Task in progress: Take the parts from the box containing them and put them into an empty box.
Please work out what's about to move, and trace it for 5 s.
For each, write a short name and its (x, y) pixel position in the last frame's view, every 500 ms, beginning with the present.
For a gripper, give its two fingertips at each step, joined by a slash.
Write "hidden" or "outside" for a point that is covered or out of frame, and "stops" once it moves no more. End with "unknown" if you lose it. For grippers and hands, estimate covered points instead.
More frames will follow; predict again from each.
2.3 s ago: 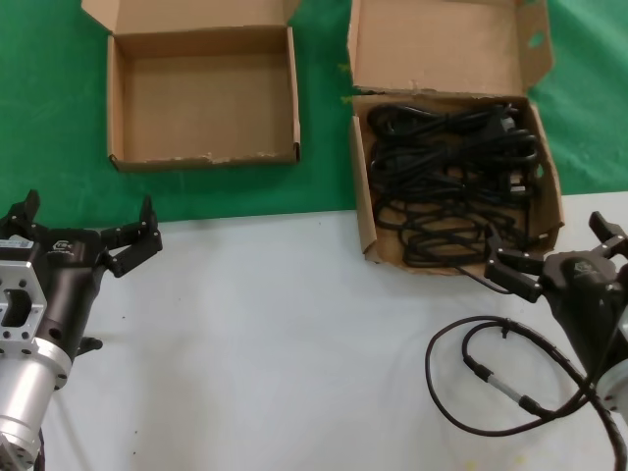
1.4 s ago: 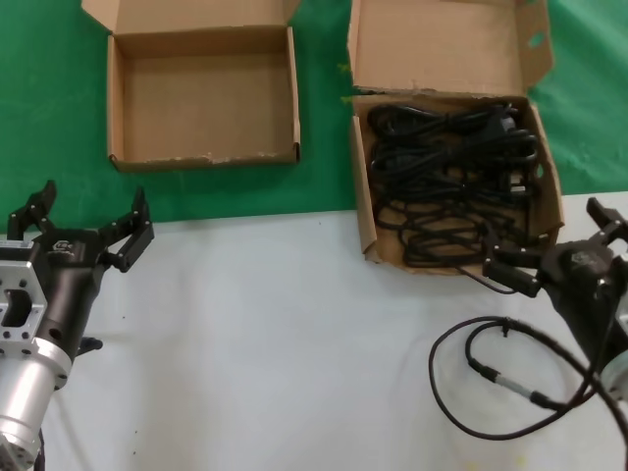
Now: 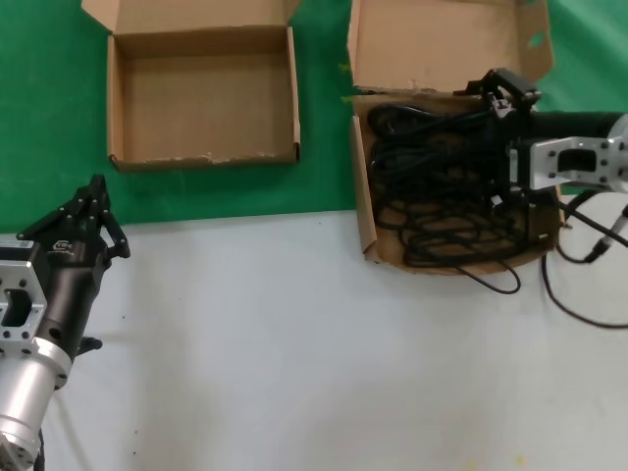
bundled black power cable: (454, 154) (453, 152) (452, 150) (451, 143) (414, 86) (344, 71) (269, 70) (194, 69) stops
left gripper: (95, 177)/(102, 177) (95, 177)/(102, 177) (95, 177)/(102, 177) (95, 177)/(102, 177) (95, 177)/(102, 177) (95, 177)/(102, 177) (95, 177)/(102, 177) (95, 177)/(102, 177) (95, 177)/(102, 177) (93, 177)/(104, 177) (80, 178)/(113, 180)
right gripper: (447, 188)/(454, 93) (439, 170)/(442, 114) (431, 152)/(432, 133) (431, 144)/(432, 131) (402, 91)/(403, 78) (339, 72)/(339, 49) (270, 64)/(268, 29) (200, 57)/(197, 10) (260, 32)/(294, 4) (312, 18)/(378, 2) (335, 47)/(413, 12)

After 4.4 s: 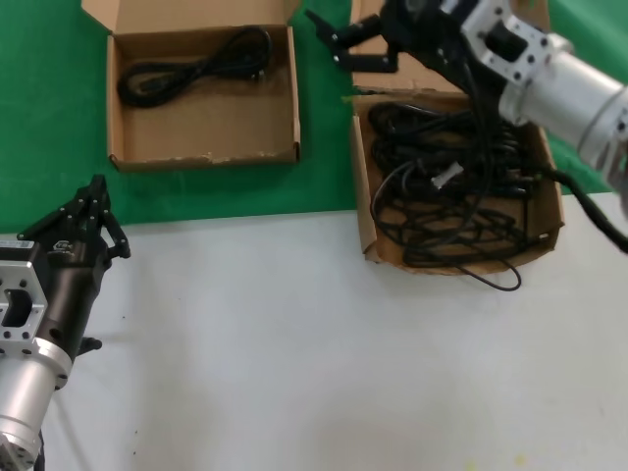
left gripper: (95, 177)/(102, 177) (82, 178)/(111, 179) (69, 179)/(120, 182) (56, 182)/(128, 185) (43, 189)/(133, 192) (30, 195)/(138, 198) (24, 199)/(138, 202) stops
right gripper: (307, 12)/(371, 0) (330, 41)/(406, 10) (353, 71)/(441, 20) (379, 102)/(477, 39) (415, 143)/(514, 96) (451, 184)/(551, 154) (474, 210)/(577, 191) (484, 219)/(588, 205) stops

